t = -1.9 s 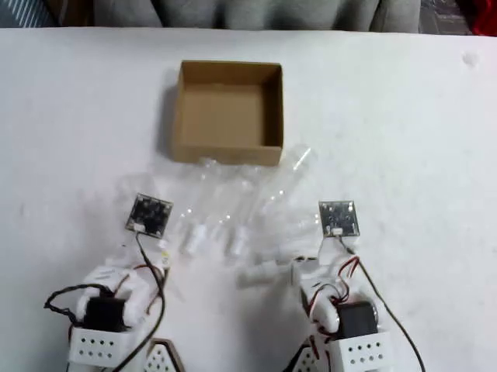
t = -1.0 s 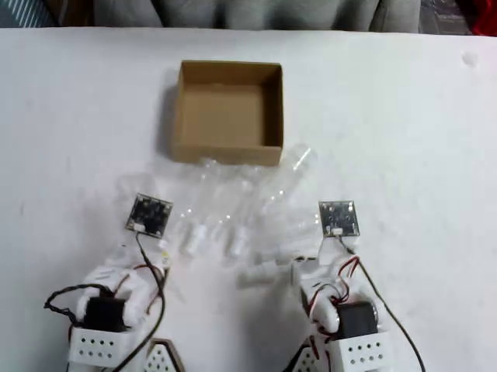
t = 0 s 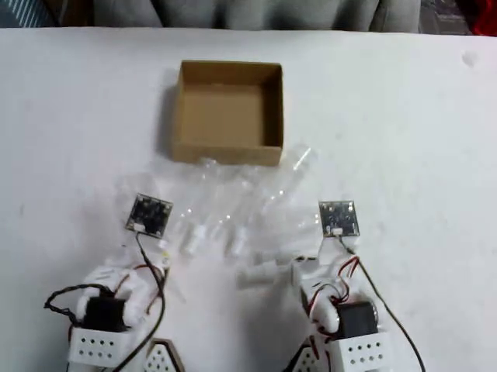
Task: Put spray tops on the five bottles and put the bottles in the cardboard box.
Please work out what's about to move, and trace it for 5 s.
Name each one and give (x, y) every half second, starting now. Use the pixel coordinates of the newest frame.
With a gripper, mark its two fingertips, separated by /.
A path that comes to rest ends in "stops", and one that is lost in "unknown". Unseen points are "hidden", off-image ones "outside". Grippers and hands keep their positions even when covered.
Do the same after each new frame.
clear plastic bottle: (140, 211) (143, 204) (145, 203) (145, 204) (145, 206) (145, 206) (145, 206) (128, 210) (110, 215) (100, 217) (99, 218)
left gripper: (158, 230)/(148, 228) (156, 217)/(144, 216) (141, 210)/(128, 209) (116, 206)/(104, 206) (92, 202)/(79, 203) (101, 178)/(89, 178) (154, 174)/(110, 177) (122, 161)/(89, 167) (90, 149)/(68, 157) (61, 139)/(45, 149) (66, 154)/(48, 163)
right gripper: (323, 239)/(334, 238) (337, 229)/(348, 229) (340, 225)/(350, 224) (335, 225)/(346, 223) (330, 225)/(341, 222) stops

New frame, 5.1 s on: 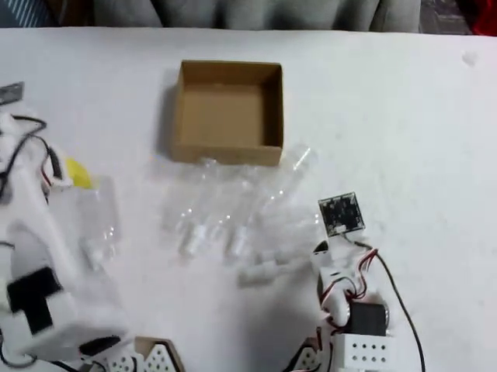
clear plastic bottle: (99, 218) (99, 218) (99, 218) (81, 215) (52, 209) (39, 210) stops
left gripper: (69, 158)/(50, 167) (120, 191)/(70, 197) (135, 195)/(80, 197) (100, 192)/(66, 197) (56, 180)/(28, 197) (37, 183)/(7, 205) (37, 193)/(2, 215) (26, 249)/(0, 265) (37, 273)/(0, 289) (17, 277)/(0, 289) (34, 277)/(20, 282)

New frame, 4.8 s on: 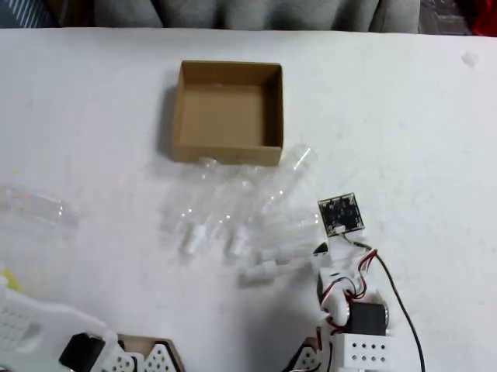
left gripper: (11, 276)/(0, 285) (68, 277)/(51, 277) (118, 235)/(102, 232) (224, 239)/(211, 231) (287, 231)/(273, 222) (338, 245)/(300, 212) (255, 217)/(201, 193) (160, 204)/(103, 176) (86, 231)/(62, 186) (60, 219)/(42, 183) (44, 220)/(34, 185)
right gripper: (330, 225)/(341, 222) (330, 225)/(341, 222) (345, 226)/(356, 224) (441, 256)/(450, 262) (454, 267)/(461, 274) (452, 265)/(460, 273) (440, 259)/(449, 266) (419, 249)/(429, 253) (402, 241)/(412, 243) (400, 240)/(411, 243) (396, 239)/(406, 241)

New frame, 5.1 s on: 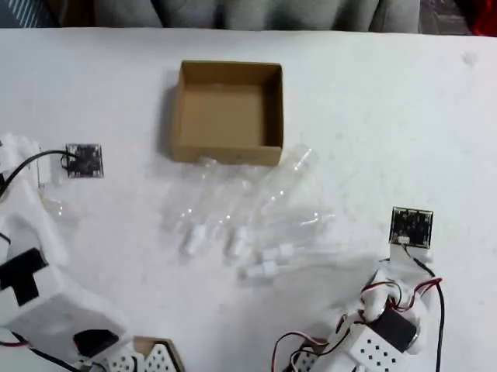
clear plastic bottle: (37, 207) (39, 205) (43, 200) (72, 198) (112, 222) (124, 230) stops
left gripper: (40, 221)/(33, 186) (33, 228)/(34, 190) (57, 225)/(39, 188) (97, 219)/(65, 189) (136, 226)/(100, 208) (156, 230)/(110, 219) (152, 231)/(110, 219) (151, 230)/(110, 218) stops
right gripper: (394, 239)/(405, 240) (388, 236)/(399, 237) (388, 236)/(399, 237) (388, 236)/(399, 237) (388, 236)/(399, 237) (388, 236)/(399, 237) (383, 224)/(395, 224) (368, 190)/(381, 189) (323, 145)/(340, 143) (277, 137)/(308, 133) (269, 149)/(301, 142)

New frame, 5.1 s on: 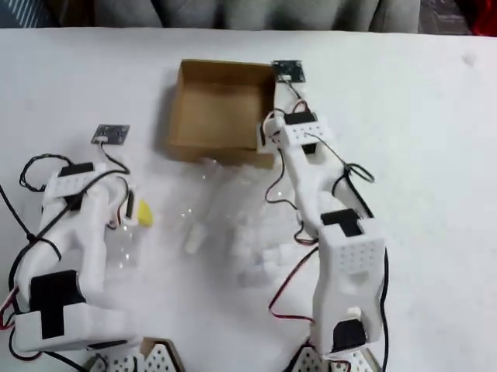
cardboard box: (224, 114) (225, 129) (224, 142) (224, 148) stops
clear plastic bottle: (189, 197) (181, 215) (179, 227) (178, 232) stops
clear plastic bottle: (231, 203) (230, 218) (229, 230) (229, 235) stops
clear plastic bottle: (287, 182) (293, 193) (300, 198) (304, 200) stops
clear plastic bottle: (293, 226) (296, 233) (300, 239) stops
white spray top: (196, 232) (189, 245) (192, 253) stops
white spray top: (242, 236) (244, 242) (248, 249) stops
white spray top: (284, 253) (285, 260) (287, 268) stops
white spray top: (266, 271) (266, 279) (266, 287) stops
right gripper: (269, 152)/(300, 144) (272, 170)/(302, 152) (275, 175)/(307, 157) (295, 178)/(329, 160) (326, 203)/(358, 184) (340, 256)/(366, 232) (352, 286)/(377, 267) (352, 300)/(378, 286) (357, 293)/(384, 282) (357, 295)/(382, 277) (362, 296)/(368, 263)

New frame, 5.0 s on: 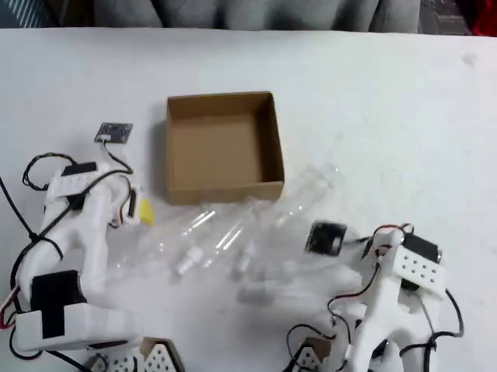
white spray top: (266, 290) (265, 292) (265, 293) (261, 296) (255, 301) (249, 288) stops
right gripper: (362, 296)/(368, 263) (361, 298)/(364, 266) (359, 301)/(360, 269) (361, 297)/(360, 269) (365, 285)/(367, 262) (398, 269)/(404, 248) (411, 257)/(418, 234) (420, 248)/(430, 223) (439, 240)/(463, 225) (437, 233)/(461, 229) (436, 226)/(460, 232)

